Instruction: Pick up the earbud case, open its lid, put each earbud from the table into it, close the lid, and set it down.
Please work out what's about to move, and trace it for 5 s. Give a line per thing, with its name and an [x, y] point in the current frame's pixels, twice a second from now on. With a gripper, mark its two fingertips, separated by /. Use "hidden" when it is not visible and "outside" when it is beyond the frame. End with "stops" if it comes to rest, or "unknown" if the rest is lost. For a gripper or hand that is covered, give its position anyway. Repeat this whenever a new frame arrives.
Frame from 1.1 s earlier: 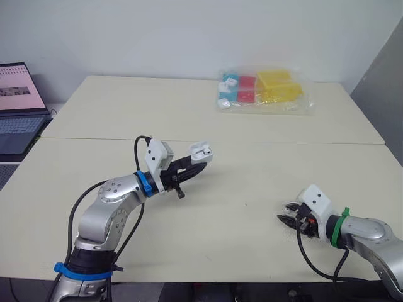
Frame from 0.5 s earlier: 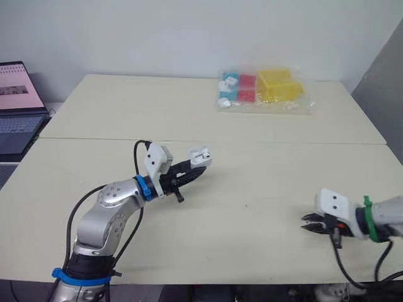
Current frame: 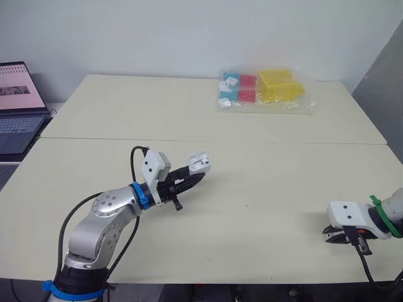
white earbud case: [199, 163] [199, 165] [200, 166] [201, 168] [201, 168] [201, 169] [210, 155] [220, 143] stops
white earbud: [325, 236] [325, 236] [325, 236] [325, 236] [323, 237] [322, 237] [290, 193] [235, 138] [221, 131] [219, 138] [218, 139]
white earbud: [205, 162] [205, 164] [206, 165] [207, 167] [207, 167] [207, 167] [215, 154] [225, 142] hidden hidden hidden
left gripper: [205, 174]/[200, 165] [205, 176]/[200, 167] [207, 177]/[202, 169] [208, 179]/[203, 171] [208, 179]/[203, 171] [208, 179]/[203, 171] [216, 166]/[211, 158] [227, 154]/[222, 146] stops
right gripper: [325, 241]/[322, 233] [317, 240]/[314, 226] [320, 243]/[316, 219] [327, 245]/[326, 223] [324, 242]/[324, 228] [321, 240]/[321, 233] [286, 198]/[288, 190] [230, 141]/[234, 135] [215, 133]/[220, 128] [213, 140]/[219, 133] [216, 143]/[225, 133]

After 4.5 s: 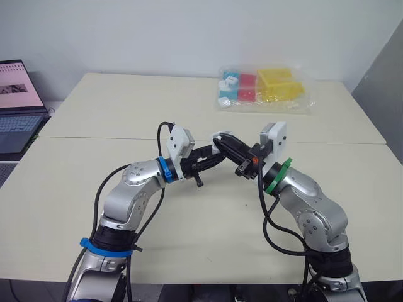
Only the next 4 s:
white earbud case: [222, 142] [221, 142] [221, 141] [221, 140] [230, 152] [235, 162] [234, 168] [232, 170] [234, 176]
white earbud: [219, 138] [218, 139] [217, 141] [217, 142] [226, 154] [230, 163] [230, 166] hidden hidden
white earbud: hidden hidden hidden [227, 139] [236, 152] [242, 161] [241, 165] hidden hidden
left gripper: [227, 154]/[222, 145] [227, 153]/[222, 144] [226, 152]/[221, 144] [225, 152]/[220, 143] [234, 164]/[230, 155] [239, 173]/[235, 164] [238, 178]/[234, 168] [236, 178]/[233, 169] [238, 184]/[235, 177]
right gripper: [213, 140]/[219, 133] [216, 143]/[225, 133] [218, 146]/[231, 133] [221, 150]/[237, 133] [240, 134]/[247, 126] [235, 142]/[236, 139] [230, 155]/[231, 153] [232, 165]/[233, 163] [248, 178]/[249, 177]

